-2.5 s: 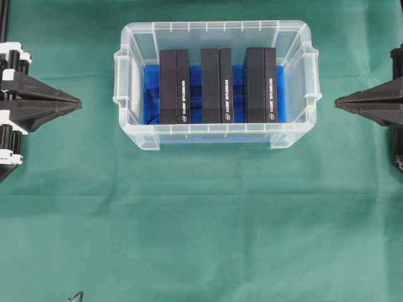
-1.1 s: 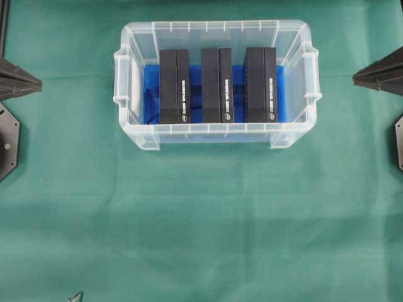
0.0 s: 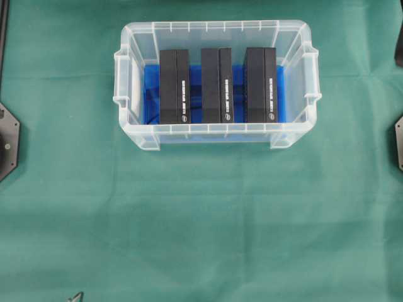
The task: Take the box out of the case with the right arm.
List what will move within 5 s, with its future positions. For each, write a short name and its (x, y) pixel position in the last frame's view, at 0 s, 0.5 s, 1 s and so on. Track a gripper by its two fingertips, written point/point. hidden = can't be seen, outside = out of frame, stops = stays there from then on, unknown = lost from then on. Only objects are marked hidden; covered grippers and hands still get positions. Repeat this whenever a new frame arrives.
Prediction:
robot's right gripper: outside outside outside outside outside (390, 54)/outside (395, 56)/outside (337, 55)/(386, 57) (231, 57)/(280, 55) (194, 61)/(242, 56) (194, 61)/(242, 56)

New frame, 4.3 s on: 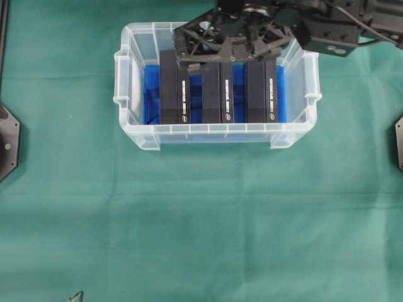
robot's right gripper: (199, 61)/(247, 57) (194, 61)/(242, 56) (194, 61)/(242, 56) (194, 61)/(242, 56) (194, 61)/(242, 56) (193, 64)/(240, 59) (195, 68)/(240, 63) (196, 75)/(238, 70) (199, 81)/(240, 78) (197, 86)/(238, 84) (203, 90)/(232, 89)

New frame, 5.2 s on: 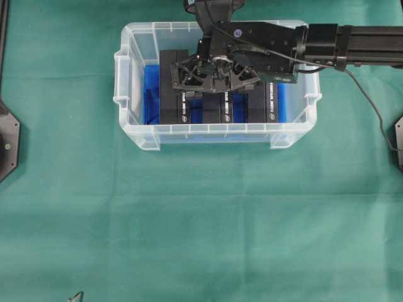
black camera box: (217, 86) (218, 83) (224, 75) (227, 67) (230, 60) (231, 57) (231, 57) (231, 57) (231, 58) (229, 79) (231, 140)
robot's right gripper: (201, 89)/(231, 89) (200, 77)/(233, 77) (208, 56)/(245, 57) (212, 36)/(253, 38) (212, 36)/(253, 38) (212, 36)/(253, 38) (212, 36)/(253, 37) (212, 36)/(253, 37) (212, 36)/(253, 37) (209, 55)/(251, 58) (209, 119)/(252, 122)

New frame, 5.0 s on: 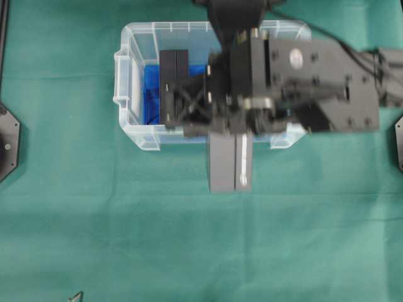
black camera box: (230, 134) (238, 198) (237, 206) (231, 208) (229, 215) (227, 217) (230, 208) stops
robot's right gripper: (209, 112)/(251, 114) (217, 184)/(261, 186) (217, 191)/(261, 192) (211, 195)/(250, 196) (212, 205)/(245, 206) (212, 208)/(244, 210) (211, 205)/(255, 208) (211, 203)/(255, 206) (210, 180)/(262, 183) (217, 175)/(269, 176) (285, 168)/(337, 170)

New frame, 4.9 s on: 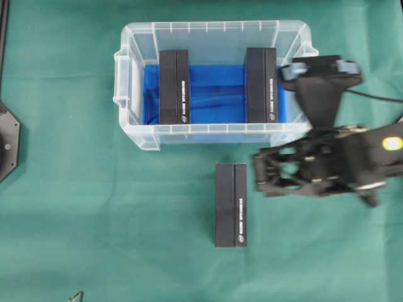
robot's right gripper: (271, 169)/(323, 170) (353, 171)/outside (356, 160)/outside (354, 83)/outside (349, 58)/(397, 56) (349, 58)/(397, 56) (305, 54)/(352, 53) (209, 51)/(256, 47) (143, 67)/(190, 61) (144, 70)/(191, 64) (144, 70)/(191, 64)

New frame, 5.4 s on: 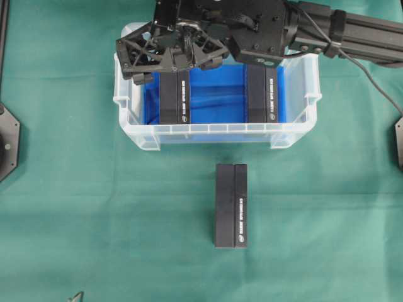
robot's right gripper: (144, 69)/(191, 65) (144, 69)/(191, 65) (144, 69)/(191, 65) (144, 70)/(191, 65) (145, 75)/(191, 70) (150, 82)/(193, 77) (152, 93)/(193, 89) (156, 97)/(196, 95) (160, 96)/(190, 96) (161, 96)/(191, 96) (160, 79)/(194, 79)

